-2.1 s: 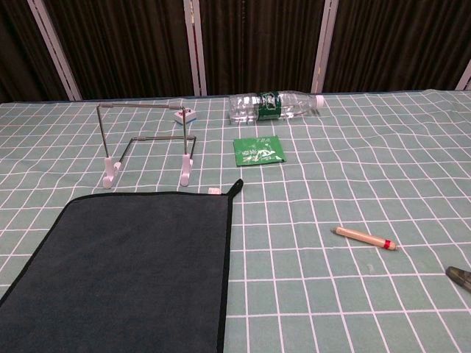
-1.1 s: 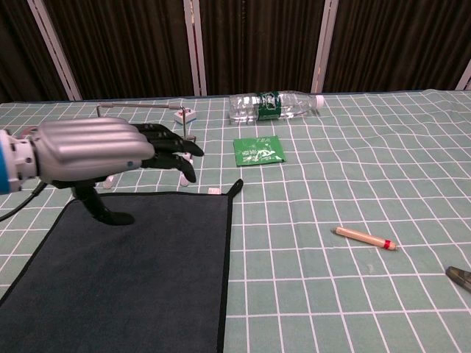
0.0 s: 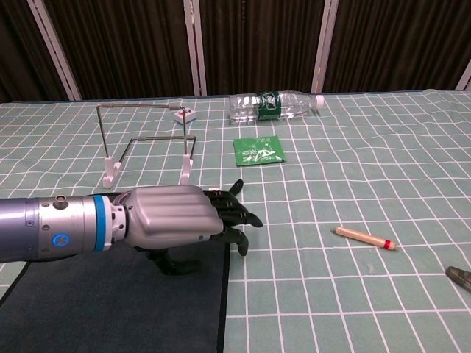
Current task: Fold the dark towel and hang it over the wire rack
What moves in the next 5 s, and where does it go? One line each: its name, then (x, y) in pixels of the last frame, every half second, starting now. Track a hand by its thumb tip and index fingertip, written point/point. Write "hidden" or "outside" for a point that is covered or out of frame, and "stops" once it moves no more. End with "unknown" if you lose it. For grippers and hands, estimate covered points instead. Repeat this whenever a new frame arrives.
dark gray and blue towel: (124, 275) (124, 275) (124, 275) (124, 275) (123, 275) (120, 275) (110, 274) (91, 275) (77, 274) (72, 273) (69, 271)
five-fingered robot hand: (199, 265)/(243, 254) (206, 270)/(246, 260) (203, 267)/(240, 258) (202, 263)/(232, 256) (203, 259)/(225, 256) (199, 257)/(210, 257) (170, 250)/(182, 248) (107, 251)/(123, 247) (63, 259)/(78, 254) (48, 259)/(62, 255) (39, 254)/(53, 251)

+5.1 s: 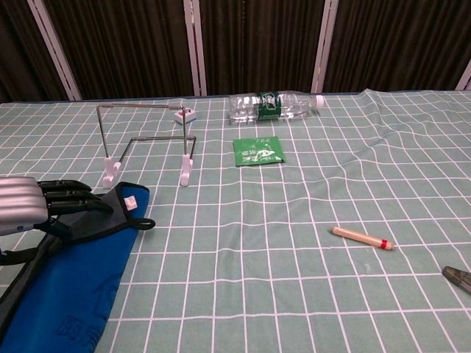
five-fingered robot hand: (37, 253)/(52, 250) (26, 255)/(59, 239) (13, 249)/(94, 206) (77, 230)/(126, 199) (132, 224)/(157, 214) (127, 223)/(138, 219) (101, 210)/(113, 204) (59, 212)/(120, 149) (80, 201)/(140, 138) (120, 196)/(147, 170) (128, 197)/(145, 183)

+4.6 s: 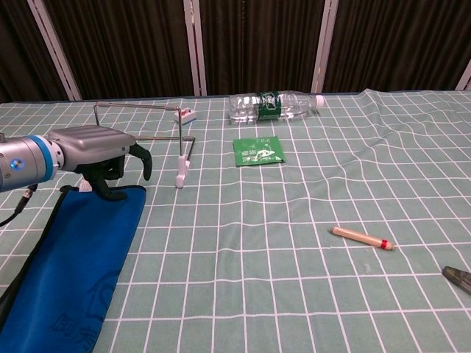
dark gray and blue towel: (69, 268) (69, 268) (69, 268) (69, 268) (70, 269) (69, 268) (74, 262) (87, 222) (90, 124) (87, 68) (117, 82)
five-fingered robot hand: (126, 196)/(146, 179) (128, 198)/(144, 185) (126, 200)/(141, 187) (126, 202)/(138, 190) (130, 203)/(139, 193) (127, 204)/(132, 194) (114, 179)/(121, 168) (89, 126)/(99, 114) (63, 71)/(76, 57) outside outside

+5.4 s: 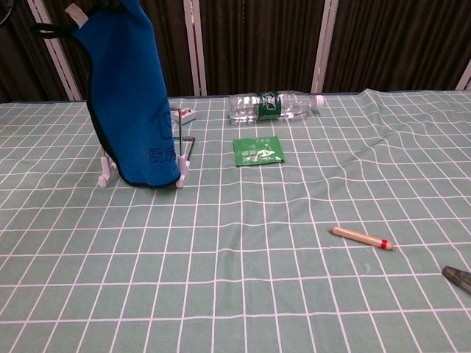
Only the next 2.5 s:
dark gray and blue towel: (127, 94) (132, 101) (138, 118) (138, 128) (138, 138) (138, 138)
five-fingered robot hand: (122, 7)/(130, 0) (139, 18)/(149, 7) (144, 50)/(153, 39) (148, 70)/(160, 46) (141, 76)/(160, 13) (86, 62)/(99, 16)

